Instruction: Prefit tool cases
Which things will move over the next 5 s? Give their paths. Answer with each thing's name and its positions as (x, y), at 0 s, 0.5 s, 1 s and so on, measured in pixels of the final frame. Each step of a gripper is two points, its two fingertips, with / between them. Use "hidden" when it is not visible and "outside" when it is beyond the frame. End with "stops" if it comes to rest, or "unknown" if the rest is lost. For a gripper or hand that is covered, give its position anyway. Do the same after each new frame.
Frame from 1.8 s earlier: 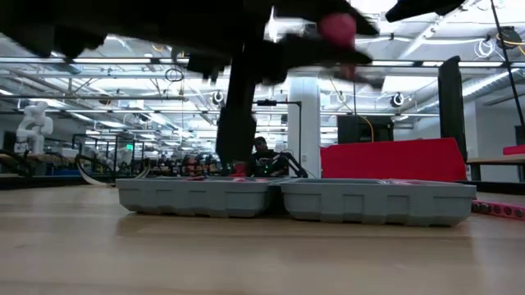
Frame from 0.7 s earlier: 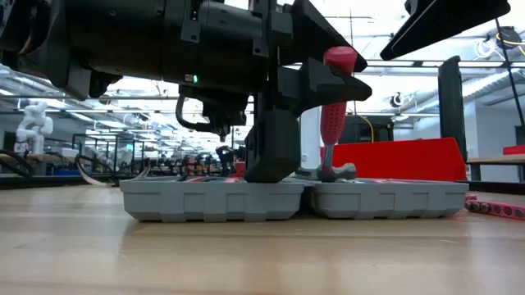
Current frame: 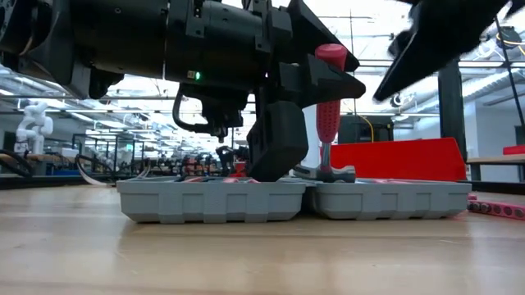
hammer with pink handle: (328, 114) (324, 116) (323, 118) (322, 118) (323, 119) (323, 119) (322, 117) (322, 118) (322, 120) (323, 138) (324, 157)
robot's left gripper: (358, 79)/(352, 58) (358, 77)/(353, 56) (358, 77)/(354, 55) (360, 70)/(355, 45) (367, 70)/(358, 34) (372, 61)/(361, 25) (371, 48)/(359, 13) (371, 49)/(359, 14) (374, 48)/(361, 13) (374, 53)/(363, 17) outside
robot's right gripper: (384, 91)/(377, 98) (342, 173)/(341, 169) (337, 173)/(336, 169) (336, 174)/(335, 168) (330, 171)/(330, 164) (320, 168)/(320, 162) (330, 136)/(327, 134) (327, 167)/(326, 161) (324, 165)/(323, 159) (332, 164)/(332, 163) (325, 179)/(325, 179)

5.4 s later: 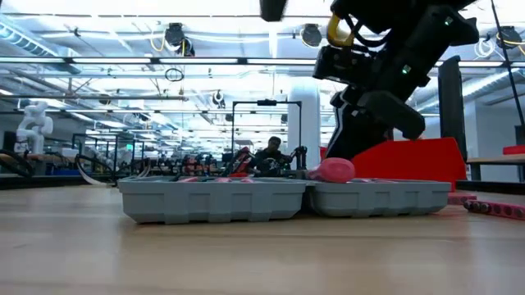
hammer with pink handle: (326, 171) (326, 171) (328, 171) (332, 172) (336, 172) (340, 173) (342, 176) (339, 177) stops
gray plastic tool case: (285, 199) (285, 199) (285, 199) (287, 199) (292, 199) (296, 199) (306, 199) stops
robot's left gripper: outside (230, 53)/(237, 48) (217, 130)/(217, 130) (212, 190)/(212, 190) (215, 191)/(215, 191) (220, 191)/(220, 191) stops
robot's right gripper: (323, 169)/(323, 169) (353, 171)/(353, 171) (325, 171)/(325, 171) (322, 171)/(322, 171) (317, 166)/(317, 166) (341, 184)/(341, 184) (330, 182)/(330, 182) (318, 177)/(318, 177) (304, 168)/(304, 168) (312, 162)/(312, 162) (312, 175)/(312, 175)

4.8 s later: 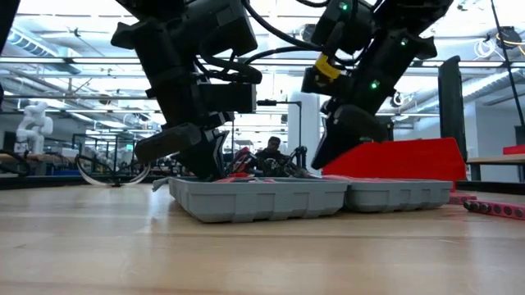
gray plastic tool case: (309, 198) (307, 198) (306, 198) (305, 198) (304, 197) (300, 197) stops
robot's left gripper: (222, 190)/(222, 190) (220, 191)/(220, 191) (224, 190)/(224, 190) (224, 190)/(224, 190) (222, 190)/(222, 190) (222, 190)/(222, 190) (222, 190)/(222, 190) (237, 149)/(237, 149) (242, 89)/(242, 89) (230, 90)/(230, 94) (238, 107)/(237, 109)
robot's right gripper: (313, 168)/(313, 168) (304, 179)/(304, 179) (299, 170)/(299, 170) (311, 168)/(311, 168) (312, 190)/(312, 190) (317, 203)/(317, 203) (315, 214)/(315, 214) (296, 139)/(296, 139) (353, 110)/(353, 110) (430, 144)/(425, 144) (454, 175)/(445, 174)

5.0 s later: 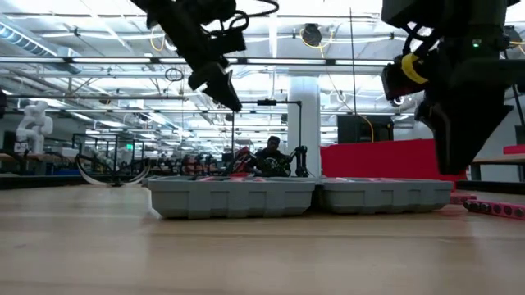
gray plastic tool case: (299, 197) (299, 197) (281, 196) (262, 195) (243, 194) stops
pink screwdriver bit holder: (497, 210) (497, 210) (447, 182) (397, 155) (347, 127) (321, 149) (333, 172) (331, 178) stops
robot's left gripper: (238, 107)/(237, 109) (243, 108)/(242, 110) (241, 110)/(240, 112) (238, 112)/(238, 113) (210, 133)/(209, 134) (192, 169)/(186, 169) (200, 170)/(196, 169) (199, 186)/(196, 186) (200, 192)/(196, 192) (200, 192)/(196, 192) (197, 202)/(194, 202)
robot's right gripper: (454, 175)/(445, 174) (493, 163)/(499, 176) (511, 234)/(523, 236) (441, 170)/(446, 172) (343, 128)/(350, 131) (318, 152)/(325, 152) (329, 175)/(337, 174) (325, 184)/(335, 183) (316, 171)/(342, 169) (304, 160)/(305, 161) (324, 165)/(324, 165)

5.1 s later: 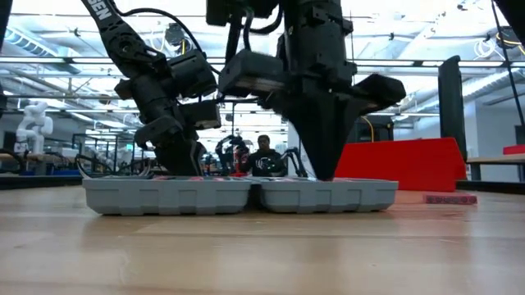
pink screwdriver bit holder: (450, 199) (450, 199) (450, 199) (450, 199) (450, 199) (450, 199) (450, 199) (450, 199) (450, 199) (472, 199) (421, 197)
robot's left gripper: (199, 202)/(195, 201) (199, 202)/(196, 202) (200, 202)/(197, 202) (202, 201)/(199, 201) (204, 200)/(201, 200) (206, 199)/(202, 199) (209, 197)/(206, 197) (211, 196)/(208, 196) (213, 195)/(210, 195) stops
robot's right gripper: (326, 177)/(326, 177) (321, 164)/(321, 164) (322, 200)/(322, 200) (304, 148)/(304, 148) (319, 169)/(319, 169) (332, 190)/(332, 190) (361, 107)/(361, 107) (447, 156)/(451, 151) (456, 188)/(453, 176) (488, 205)/(480, 200) (438, 161)/(439, 161)

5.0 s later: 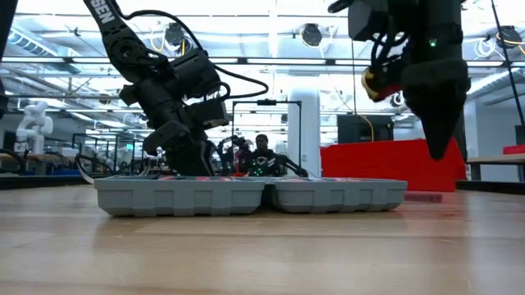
pink screwdriver bit holder: (421, 197) (416, 197) (400, 190) (382, 155) (401, 140) hidden hidden hidden hidden hidden (397, 197)
robot's left gripper: (217, 192)/(213, 193) (217, 192)/(214, 192) (219, 191)/(216, 191) (221, 190)/(218, 190) (227, 185)/(225, 185) (232, 181)/(230, 181) (279, 95)/(279, 94) (348, 157)/(352, 162) (381, 172)/(390, 174) (383, 213)/(391, 215) (393, 182)/(394, 183)
robot's right gripper: (438, 161)/(439, 161) (429, 214)/(432, 208) (408, 209)/(411, 208) (378, 150)/(382, 158) (403, 93)/(404, 121) (397, 66)/(397, 103) outside/(358, 12) outside outside outside outside/(447, 8)

